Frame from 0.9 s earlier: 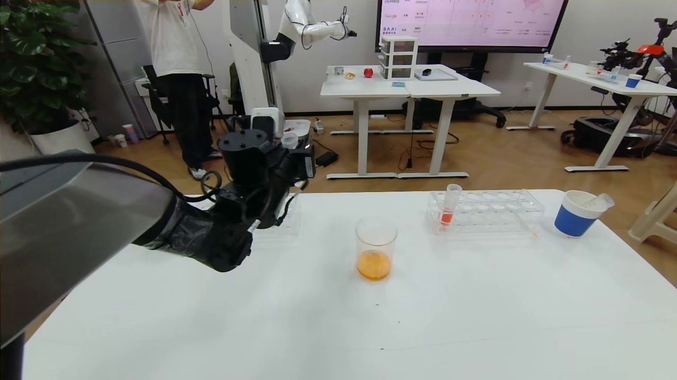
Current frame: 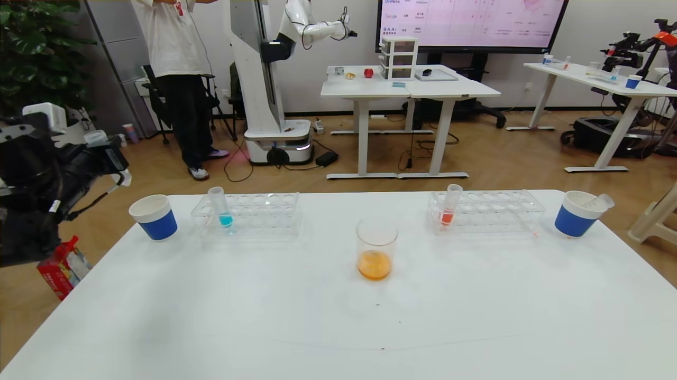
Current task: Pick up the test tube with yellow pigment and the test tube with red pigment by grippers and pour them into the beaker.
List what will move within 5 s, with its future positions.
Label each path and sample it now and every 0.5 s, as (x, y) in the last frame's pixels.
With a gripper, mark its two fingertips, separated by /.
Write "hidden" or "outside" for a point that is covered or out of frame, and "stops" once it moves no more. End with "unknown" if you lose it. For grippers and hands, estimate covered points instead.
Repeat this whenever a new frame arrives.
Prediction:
clear empty test tube: (111, 159) (119, 171) (137, 196) hidden hidden hidden hidden (148, 218) stops
robot's left gripper: (113, 141)/(126, 139) (113, 154)/(126, 152) (134, 177)/(146, 175) (140, 188)/(152, 186) (124, 194)/(169, 186) (137, 174)/(182, 167) (181, 140)/(226, 136) (160, 109)/(213, 109) (69, 71)/(144, 70) outside/(13, 96) outside

